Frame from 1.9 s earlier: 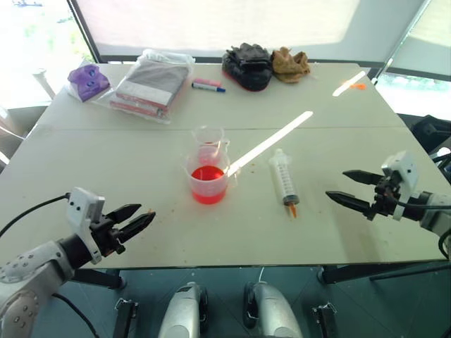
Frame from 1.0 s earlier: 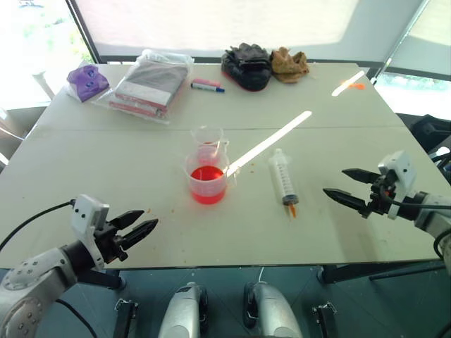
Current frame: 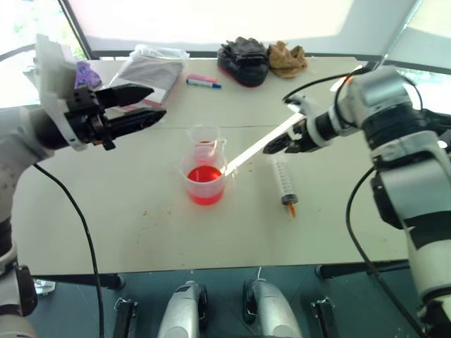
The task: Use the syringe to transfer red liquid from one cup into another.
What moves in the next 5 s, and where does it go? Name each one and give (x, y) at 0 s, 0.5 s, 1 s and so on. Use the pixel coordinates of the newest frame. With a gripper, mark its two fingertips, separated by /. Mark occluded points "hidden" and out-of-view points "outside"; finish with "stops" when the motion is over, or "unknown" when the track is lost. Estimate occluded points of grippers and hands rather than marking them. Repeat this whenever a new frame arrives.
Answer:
clear syringe with orange tip: (283, 180) (277, 180) (273, 160) (257, 56) (210, 85) (197, 129) (197, 139) (198, 140) (200, 145) (202, 146) (201, 141)
left gripper: (154, 90)/(166, 111) (142, 107)/(158, 125) (135, 108)/(152, 123) (122, 89)/(138, 103) (126, 81)/(139, 96) (154, 79)/(164, 98) (171, 81)/(180, 102) (184, 85)/(193, 106) (191, 91)/(199, 111) (195, 92)/(203, 111) (195, 79)/(203, 99)
right gripper: (268, 149)/(263, 152) (262, 167)/(256, 172) (265, 145)/(257, 149) (259, 26)/(245, 25) (216, 61)/(195, 72) (201, 109)/(181, 123) (201, 119)/(181, 133) (201, 121)/(182, 135) (203, 127)/(184, 140) (206, 130)/(187, 142) (207, 127)/(187, 139)

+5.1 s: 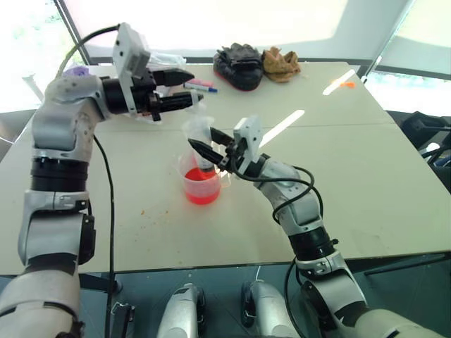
clear syringe with orange tip: (201, 139) (195, 131) (195, 84) (194, 57) (193, 88) (193, 88) (191, 96) (191, 103) (191, 108) (193, 109) (192, 74)
left gripper: (195, 76)/(203, 96) (178, 81)/(187, 101) (140, 99)/(150, 118) (132, 84)/(147, 99) (131, 56)/(148, 71) (160, 29)/(175, 47) (172, 29)/(185, 51) (177, 40)/(187, 61) (180, 51)/(190, 72) (183, 53)/(192, 73) (143, 46)/(153, 64)
right gripper: (207, 127)/(187, 139) (201, 121)/(181, 134) (203, 74)/(178, 87) (202, 44)/(178, 55) (198, 75)/(180, 86) (197, 75)/(179, 85) (195, 81)/(177, 92) (195, 86)/(176, 97) (195, 91)/(176, 102) (197, 89)/(178, 101) (197, 56)/(177, 66)

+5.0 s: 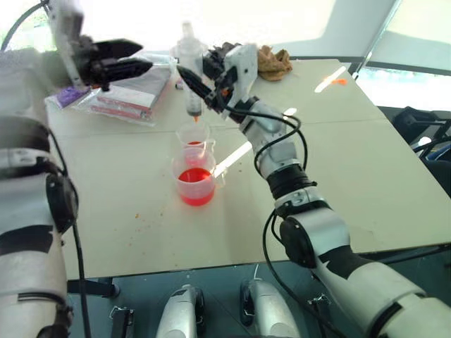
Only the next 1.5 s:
clear syringe with orange tip: (192, 74) (262, 67) (292, 166) (295, 179)
left gripper: (143, 46)/(153, 64) (148, 106)/(162, 119) (158, 147)/(174, 157) (160, 155)/(176, 166)
right gripper: (197, 56)/(177, 66) (263, 48)/(249, 53) (283, 150)/(276, 154) (280, 163)/(273, 166)

